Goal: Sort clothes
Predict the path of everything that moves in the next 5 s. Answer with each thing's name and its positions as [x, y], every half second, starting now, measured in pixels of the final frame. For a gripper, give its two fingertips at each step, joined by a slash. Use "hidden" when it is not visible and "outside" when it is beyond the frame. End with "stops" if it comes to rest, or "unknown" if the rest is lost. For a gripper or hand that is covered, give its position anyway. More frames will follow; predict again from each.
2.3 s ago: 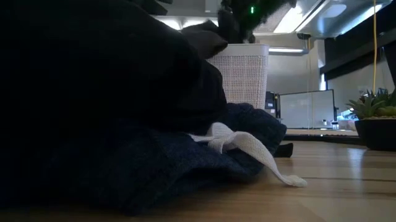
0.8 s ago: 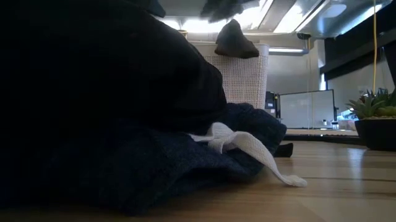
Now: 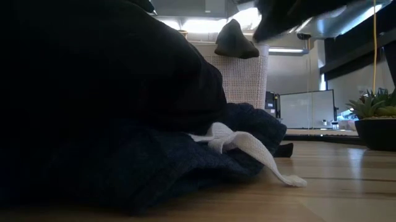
black garment: [102, 69] [102, 69] [102, 69] [97, 72] [93, 75] [134, 33] [189, 25] [186, 25] hidden hidden hidden
navy shorts with white drawstring: [136, 158] [136, 158] [136, 158] [131, 158] [127, 158] [126, 156] stops
left gripper: [154, 10]/[151, 6] [156, 12]/[153, 9] outside outside [131, 10]/[127, 6] outside [137, 22]/[137, 14] [142, 30]/[146, 19] [141, 36]/[149, 28] [141, 41]/[152, 38] [133, 55]/[146, 53]
right gripper: [255, 43]/[253, 37] [199, 40]/[199, 35] [184, 49]/[187, 43] [145, 57]/[148, 49] [105, 65]/[110, 54] [152, 13]/[157, 9] [186, 3]/[193, 2] [183, 7]/[191, 5] outside outside outside

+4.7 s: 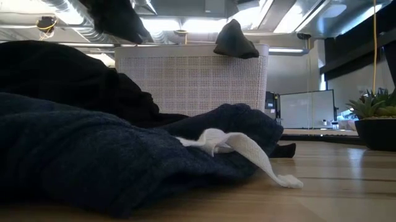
dark gray garment: [236, 43] [236, 43] [236, 43] [236, 43] [236, 43] hidden hidden hidden [247, 42] stops
black garment with white tag: [77, 93] [80, 95] [84, 98] [87, 101] [96, 102] [195, 67] [220, 40] [200, 48] [189, 53] stops
navy shorts with white drawstring: [125, 154] [125, 154] [125, 154] [125, 154] [130, 154] [173, 160] stops
left gripper: [140, 43]/[153, 42] [128, 63]/[141, 60] [115, 82]/[129, 78] [102, 102]/[118, 96] [111, 108]/[121, 105] [152, 68]/[158, 65] [201, 0]/[207, 0] [177, 20]/[186, 16] [159, 32]/[169, 25] [150, 30]/[157, 23] [141, 29]/[146, 22]
right gripper: outside outside outside [270, 64]/[267, 59] [264, 63]/[260, 57] [263, 62]/[261, 57] [264, 73]/[262, 68] [266, 73]/[264, 67] stops

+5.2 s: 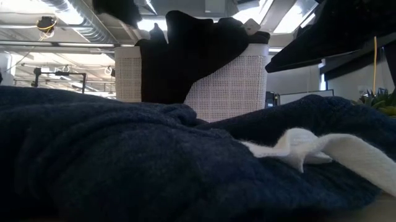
black garment with white tag: [189, 53] [189, 53] [189, 53] [191, 48] [191, 34] [184, 42] [182, 42] stops
navy shorts with white drawstring: [173, 160] [173, 160] [173, 160] [173, 160] [173, 160] [173, 160] [173, 160] [173, 160] [171, 161] [158, 162] [160, 141]
left gripper: [137, 28]/[141, 21] [136, 72]/[142, 64] [141, 112]/[147, 107] [162, 84]/[168, 80] [177, 36]/[187, 33] [160, 51]/[174, 46] [151, 47]/[157, 41] [142, 43]/[140, 37] [161, 115]/[169, 99] [114, 133]/[141, 120] [139, 128]/[153, 125]
right gripper: [268, 72]/[265, 67] [265, 71]/[262, 65] [265, 72]/[262, 67] [265, 72]/[262, 67] [265, 72]/[262, 67] [267, 72]/[264, 67] [274, 68]/[271, 62] [282, 64]/[278, 58] [323, 36]/[320, 30] [346, 27]/[343, 20] [324, 34]/[321, 28]

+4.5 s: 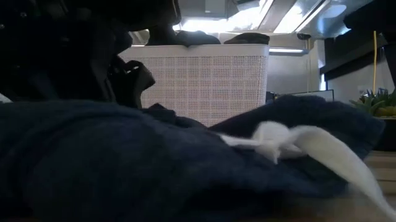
navy shorts with white drawstring: [158, 162] [160, 141] [181, 82] [191, 25] [194, 22] [195, 33] [196, 44] stops
left gripper: [114, 133]/[141, 120] [139, 128]/[153, 125] [164, 57]/[173, 55] [181, 10]/[189, 9] [179, 6]/[186, 4] [172, 13]/[179, 9] [166, 20]/[171, 14] [156, 17]/[157, 7] [145, 26]/[143, 14] [131, 34]/[126, 23] [116, 41]/[108, 30]
right gripper: [346, 27]/[343, 20] [324, 34]/[321, 28] [282, 51]/[279, 45] [255, 67]/[253, 61] [250, 71]/[247, 66] [249, 73]/[247, 67] [249, 74]/[246, 68] [252, 35]/[252, 28] [283, 6]/[286, 0] [312, 15]/[314, 8] [311, 33]/[313, 27]

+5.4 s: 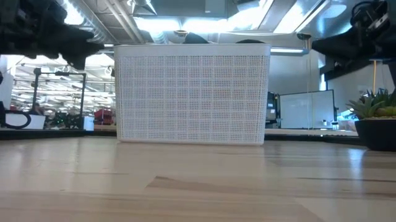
left gripper: [105, 47]/[94, 35] [106, 55]/[97, 45] [105, 60]/[97, 49] stops
right gripper: [311, 47]/[312, 42] [309, 55]/[310, 49] stops

